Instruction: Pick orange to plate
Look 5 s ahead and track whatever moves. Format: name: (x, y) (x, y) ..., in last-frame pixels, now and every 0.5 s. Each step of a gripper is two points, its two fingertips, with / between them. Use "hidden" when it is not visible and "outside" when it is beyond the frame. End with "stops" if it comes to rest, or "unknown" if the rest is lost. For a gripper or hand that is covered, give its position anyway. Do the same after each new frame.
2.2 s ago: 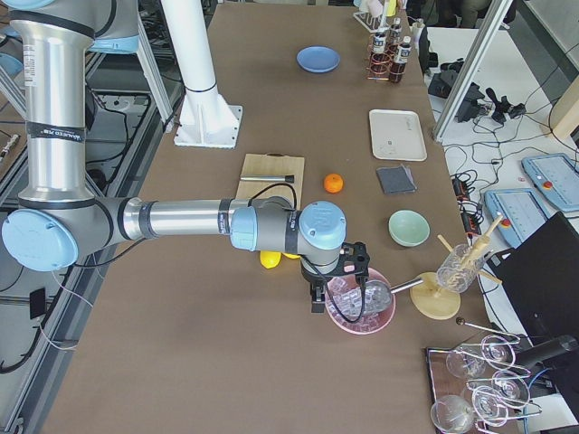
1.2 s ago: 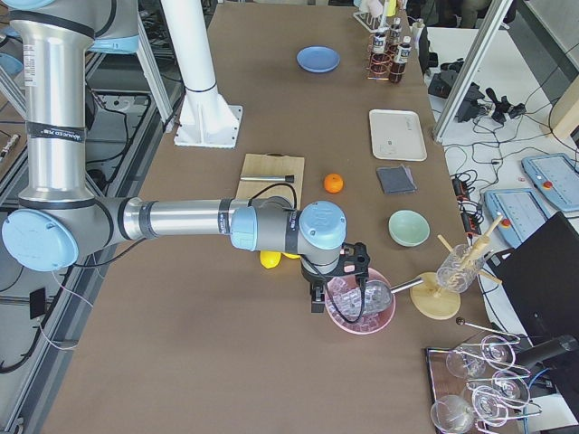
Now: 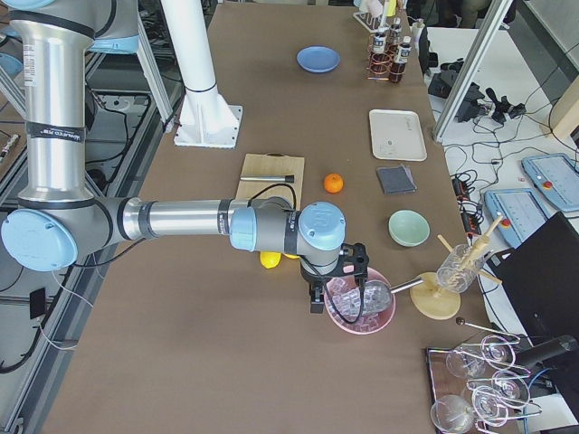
robot's left gripper: outside outside outside outside outside outside outside outside (336, 10)/(331, 15) (331, 27)/(326, 32) (324, 40)/(319, 44)
robot's right gripper: (316, 271)/(316, 304) (315, 271)/(315, 305) (315, 271)/(315, 304) (315, 271)/(315, 305) (315, 271)/(315, 305) (315, 270)/(316, 303) (319, 266)/(319, 299) (329, 245)/(327, 276) (340, 223)/(338, 251) (344, 207)/(340, 233) (346, 196)/(342, 221)

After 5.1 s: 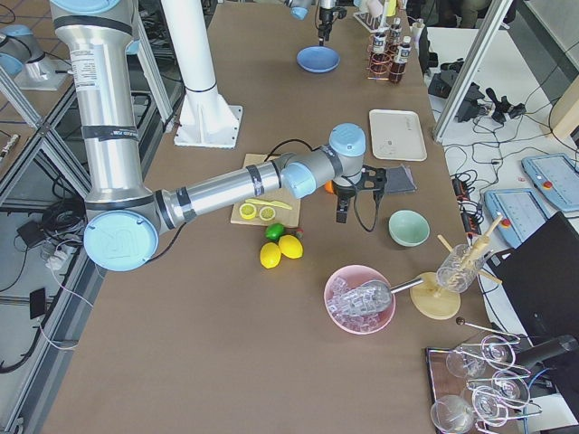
blue plate: (318, 59) (318, 60) (317, 60) (324, 62) (332, 66) (335, 82) (334, 94) (332, 105) (328, 113) (322, 119) (319, 124)
robot's left gripper: (324, 41)/(318, 45) (322, 46)/(317, 50) (319, 51)/(317, 52) (321, 52)/(321, 53) (332, 52)/(332, 52) (334, 64)/(334, 65) (330, 85)/(330, 85) (328, 93)/(328, 94) (326, 97)/(326, 97) (322, 102)/(323, 102) (317, 110)/(317, 110)
robot's right gripper: (347, 195)/(343, 220) (349, 185)/(344, 209) (350, 180)/(345, 203) (349, 177)/(345, 200) (347, 175)/(343, 197) (343, 166)/(342, 186) (341, 165)/(341, 183) (340, 170)/(340, 187) (336, 174)/(336, 190) (334, 177)/(334, 193) (340, 172)/(340, 186)

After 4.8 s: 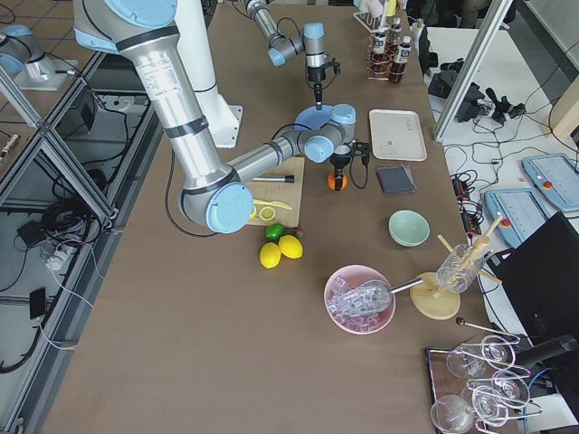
orange: (337, 182) (337, 170) (337, 158) (333, 146) (322, 136) (314, 129) stops
robot's left gripper: (318, 108)/(318, 109) (315, 112)/(315, 112) (319, 105)/(318, 110) (332, 86)/(330, 93) (345, 65)/(340, 73) (349, 53)/(343, 62) (350, 50)/(343, 59) (349, 49)/(343, 58) (346, 45)/(340, 53) (344, 28)/(338, 35) (347, 1)/(340, 9)
robot's right gripper: (337, 176)/(336, 190) (343, 166)/(343, 180) (343, 153)/(342, 168) (331, 139)/(330, 153) (319, 129)/(318, 142) (315, 124)/(314, 136) (316, 125)/(315, 136) (320, 112)/(319, 126) (332, 103)/(328, 118) (339, 132)/(337, 148) (337, 173)/(339, 195)

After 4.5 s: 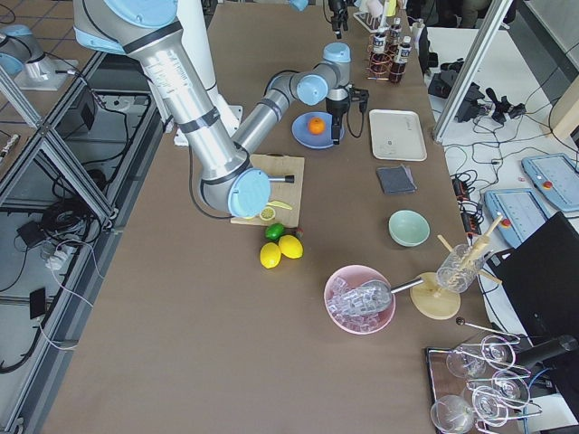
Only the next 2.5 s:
robot's left gripper: (344, 27)/(338, 35) (347, 0)/(340, 8) outside outside outside outside
robot's right gripper: (339, 133)/(337, 149) (337, 175)/(339, 196) (321, 234)/(326, 262) (309, 271)/(313, 304) (303, 281)/(304, 315) (308, 276)/(309, 310)

